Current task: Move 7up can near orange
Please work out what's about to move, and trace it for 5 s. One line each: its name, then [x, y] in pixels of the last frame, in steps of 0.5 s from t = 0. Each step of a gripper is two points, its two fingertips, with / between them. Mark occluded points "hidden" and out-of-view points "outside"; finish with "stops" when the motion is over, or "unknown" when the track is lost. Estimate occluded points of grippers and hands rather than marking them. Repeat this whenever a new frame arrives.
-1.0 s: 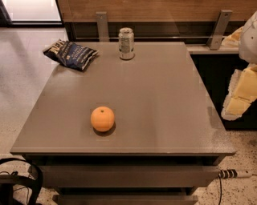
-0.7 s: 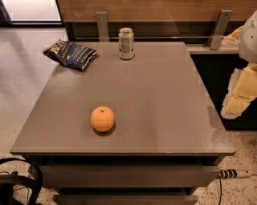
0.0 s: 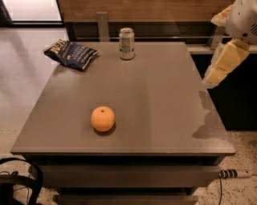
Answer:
robot gripper: [208, 85]/[212, 21] [181, 69]/[199, 18] [163, 58]/[190, 16] [156, 51]/[185, 13] [150, 48]/[179, 12] [137, 43]/[165, 14] [127, 43]/[155, 18] [121, 45]/[148, 22] [117, 47]/[143, 26] [116, 46]/[135, 31] [118, 43]/[130, 33]

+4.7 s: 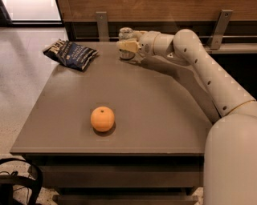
silver 7up can: [126, 44] [126, 44] [126, 43] [127, 41] [131, 33] [139, 30] [143, 40] [142, 67] [146, 86] [150, 98] [150, 101]
robot gripper: [117, 44]/[130, 32] [118, 43]/[129, 33] [118, 42]/[128, 34] [119, 40]/[130, 31] [122, 32]/[134, 22] [129, 30]/[144, 17] [131, 41]/[149, 26] [130, 68]/[149, 54] [134, 87]/[154, 73] [138, 98]/[158, 84] [138, 101]/[158, 88]

